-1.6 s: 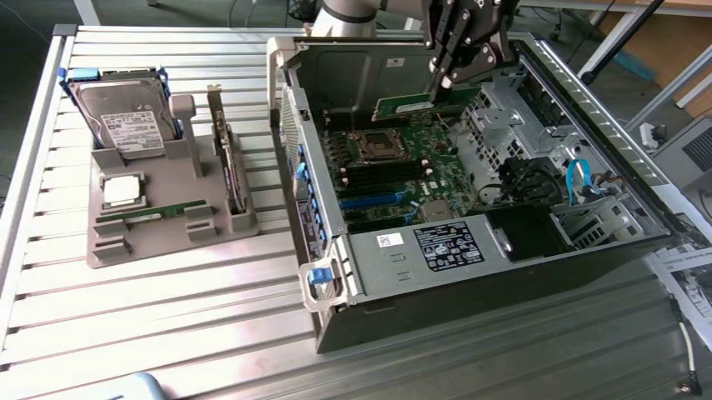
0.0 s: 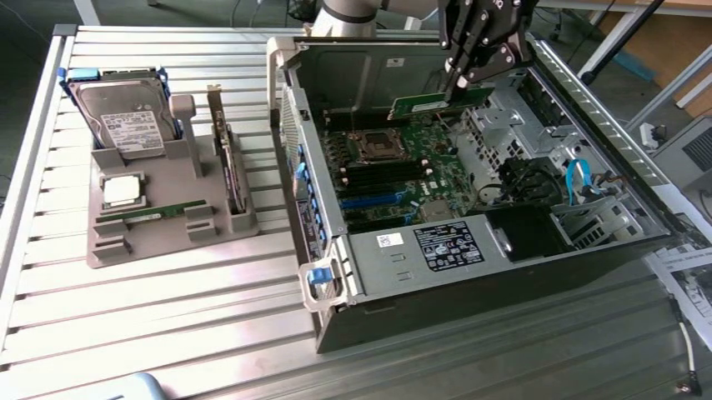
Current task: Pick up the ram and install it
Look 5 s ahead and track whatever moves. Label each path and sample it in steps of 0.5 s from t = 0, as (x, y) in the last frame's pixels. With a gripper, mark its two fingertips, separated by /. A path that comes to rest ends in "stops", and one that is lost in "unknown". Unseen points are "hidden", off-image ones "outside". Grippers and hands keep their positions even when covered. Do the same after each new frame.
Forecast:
green RAM stick: (442, 102) (446, 102) (450, 102) (455, 102) (459, 102) (464, 102) (469, 102) (473, 100) (477, 96) (479, 93) (481, 90)
gripper: (417, 145)/(418, 147) (424, 145)/(425, 147) (430, 145)/(431, 148) (435, 146)/(436, 148) (441, 146)/(443, 148) (448, 146)/(449, 148) (456, 146)/(458, 149) (462, 146)/(463, 148) (466, 141)/(467, 143) (470, 138)/(472, 140) (474, 136)/(476, 138)

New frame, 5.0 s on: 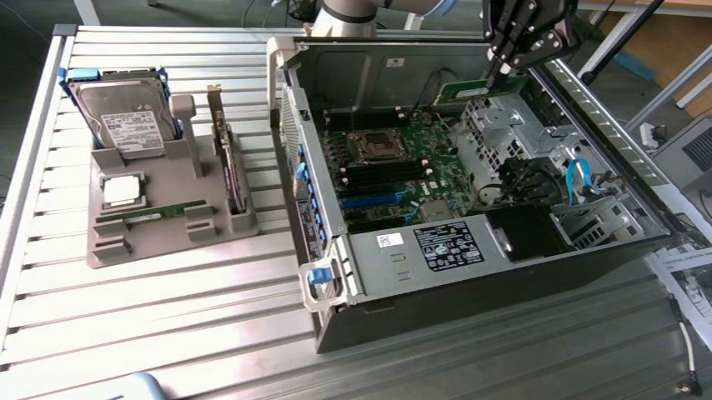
green RAM stick: (481, 90) (483, 88) (485, 87) (488, 85) (491, 83) stops
gripper: (474, 136)/(476, 138) (478, 134)/(479, 136) (482, 133)/(483, 134) (486, 131)/(487, 133) (490, 130)/(491, 132) (495, 128)/(496, 130) stops

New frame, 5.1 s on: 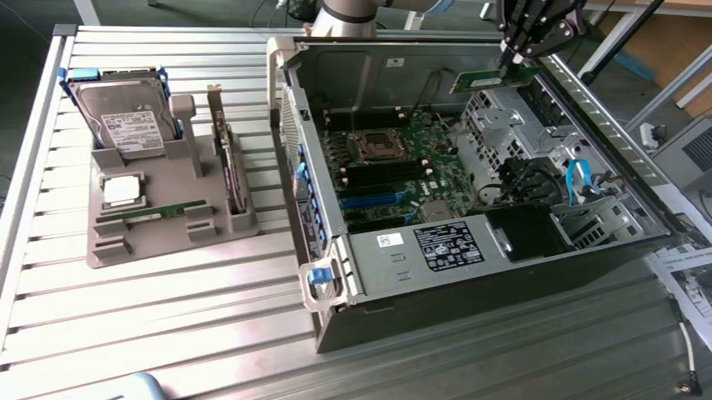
gripper: (497, 127)/(498, 129) (494, 128)/(496, 129) (492, 128)/(493, 130) (488, 129)/(489, 131) (486, 130)/(487, 131) (485, 130)/(486, 132) stops

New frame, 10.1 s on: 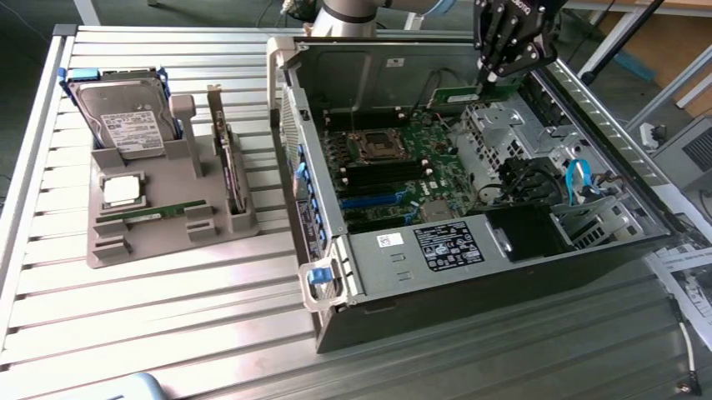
green RAM stick: (473, 96) (471, 97) (470, 98) (468, 98) (466, 100) (463, 101) (462, 102) (460, 104) (459, 105) stops
gripper: (472, 144)/(473, 146) (470, 145)/(471, 147) (467, 146)/(469, 148) (465, 147)/(466, 149) (463, 148)/(464, 150) (461, 149)/(462, 151) (459, 150)/(460, 152) (458, 151)/(459, 153) (457, 152)/(457, 154) stops

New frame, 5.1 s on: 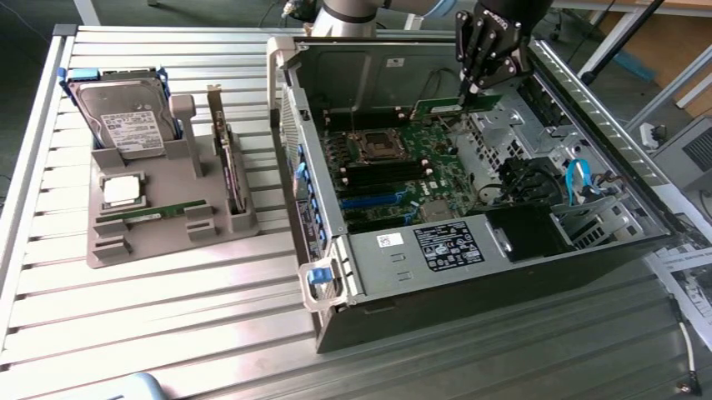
green RAM stick: (455, 107) (454, 107) (452, 108) (452, 110) (451, 111) (450, 112) (449, 113) (448, 114) stops
gripper: (453, 154)/(454, 156) (452, 156)/(453, 157) (451, 157)/(452, 158) (450, 158)/(450, 160) (448, 159)/(449, 161) (447, 160)/(448, 162) (446, 161)/(447, 163) (445, 162)/(445, 164) (443, 164)/(444, 166) stops

